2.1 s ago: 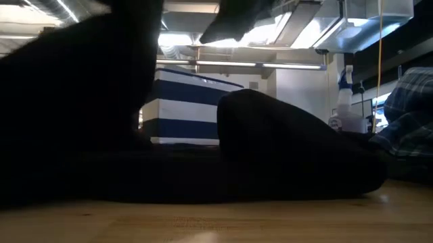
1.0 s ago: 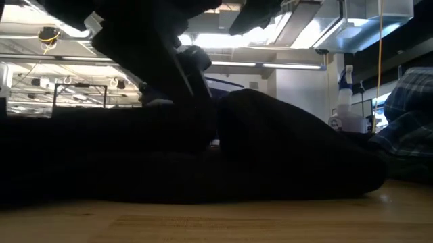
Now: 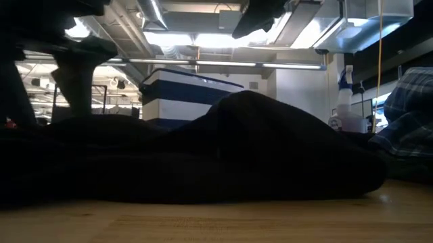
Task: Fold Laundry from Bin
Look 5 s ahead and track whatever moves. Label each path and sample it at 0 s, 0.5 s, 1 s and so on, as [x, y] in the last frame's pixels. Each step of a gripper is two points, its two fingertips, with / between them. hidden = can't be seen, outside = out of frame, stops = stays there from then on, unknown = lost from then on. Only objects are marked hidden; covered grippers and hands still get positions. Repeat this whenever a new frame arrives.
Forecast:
black garment: [193, 158] [193, 158] [193, 157] [193, 156] [193, 157] [194, 158] [194, 161] [194, 161] [189, 160] [165, 158] [145, 157]
robot's left gripper: [88, 120]/[37, 126] [78, 131]/[25, 141] [77, 138]/[74, 138] [141, 71]/[141, 71] [199, 67]/[199, 67] [207, 94]/[200, 96] [169, 62]/[151, 62] [98, 87]/[64, 80] [2, 159]/outside outside [21, 94]/[8, 97]
robot's right gripper: [232, 32]/[232, 32] [228, 38]/[228, 38] [229, 39]/[229, 39] [232, 42]/[232, 43] [237, 47]/[237, 48] [238, 48]/[238, 48] [242, 51]/[242, 51] [241, 91]/[241, 91] [246, 141]/[246, 141] [247, 143]/[247, 143] [252, 145]/[252, 145]

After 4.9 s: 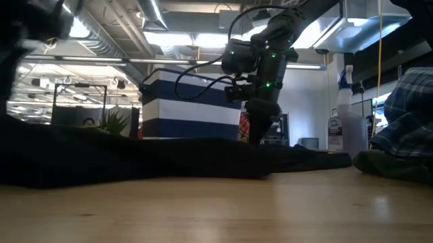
robot's left gripper: outside [26, 135]/[6, 138] outside outside [46, 78]/[28, 77] [76, 87]/[64, 86] [84, 129]/[77, 131] [89, 126]/[79, 126] [85, 127]/[75, 127] [74, 133]/[65, 135] [71, 106]/[61, 98]
robot's right gripper: [249, 144]/[249, 144] [255, 155]/[255, 155] [269, 159]/[269, 159] [285, 156]/[285, 156] [257, 133]/[257, 133] [218, 112]/[215, 118] [223, 135]/[219, 141] [224, 144]/[220, 153] [264, 119]/[246, 142] [329, 123]/[290, 150] [276, 119]/[254, 138]

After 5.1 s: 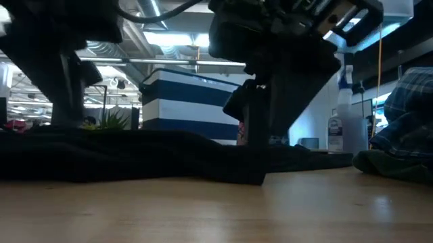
black garment: [145, 157] [145, 157] [137, 146] [129, 135] [166, 175] [166, 178] [162, 176] [162, 176] [165, 178] [169, 178] [168, 173]
robot's left gripper: [77, 115]/[66, 106] [109, 145]/[98, 139] [121, 146]/[115, 143] [108, 62]/[107, 61] outside [89, 99]/[62, 94] [108, 150]/[90, 152] [116, 145]/[103, 148] [114, 163]/[100, 169] [120, 160]/[102, 166] [112, 123]/[80, 120]
robot's right gripper: [271, 117]/[250, 136] [268, 110]/[248, 131] [259, 52]/[245, 69] [258, 56]/[249, 67] [253, 53]/[245, 64] [248, 56]/[240, 66] [238, 125]/[237, 125] [235, 147]/[235, 147] [227, 150]/[227, 150] [224, 158]/[224, 158] [222, 157]/[222, 157]

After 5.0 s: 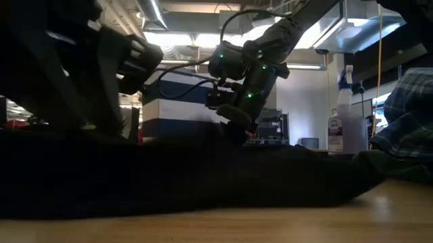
black garment: [168, 173] [166, 168] [166, 168] [166, 168] [166, 168] [166, 168] [166, 168] [170, 164] [198, 148] [222, 153] [200, 189]
robot's left gripper: [112, 123]/[80, 120] [100, 94]/[71, 89] [116, 88]/[104, 88] [123, 125]/[115, 126] [132, 130]/[127, 131] [131, 132]/[127, 133] [131, 132]/[127, 133] [132, 134]/[128, 135] [135, 138]/[132, 140] [132, 141]/[129, 141] [116, 138]/[111, 138]
robot's right gripper: [222, 157]/[222, 157] [228, 154]/[228, 154] [211, 110]/[211, 111] [174, 118]/[176, 122] [175, 138]/[175, 143] [174, 140]/[176, 144] [181, 147]/[182, 148] [180, 112]/[180, 112] [275, 38]/[275, 38] outside outside

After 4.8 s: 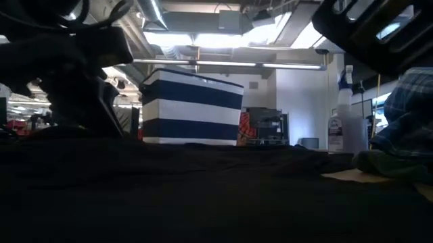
robot's left gripper: [123, 141]/[120, 141] [124, 105]/[118, 104] [102, 134]/[97, 136] [88, 163]/[85, 167] [84, 164]/[80, 168] [71, 135]/[67, 140] [56, 94]/[55, 99] [81, 98]/[78, 100] [41, 120]/[34, 120] [21, 145]/outside [47, 132]/[16, 143]
robot's right gripper: outside outside [229, 77]/[227, 83] [331, 192]/[329, 192] outside outside outside outside outside outside outside

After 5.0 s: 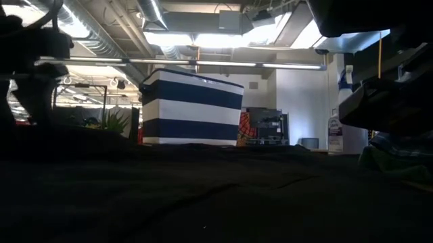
black garment: [203, 189] [203, 189] [198, 185] [192, 179] [186, 171] [185, 170] [183, 166] [181, 165] [179, 159] [176, 153] [174, 147]
robot's left gripper: [47, 132]/[16, 143] [47, 123]/[17, 133] [61, 141]/[49, 151] [86, 83]/[86, 83] [113, 36]/[113, 36] [111, 33]/[111, 33] [106, 24]/[106, 24] [110, 18]/[110, 18] outside outside outside
robot's right gripper: outside outside outside outside outside [236, 13]/[228, 32] [113, 3]/[132, 12] [118, 36]/[136, 35] [130, 29]/[143, 26] [139, 2]/[140, 1] outside

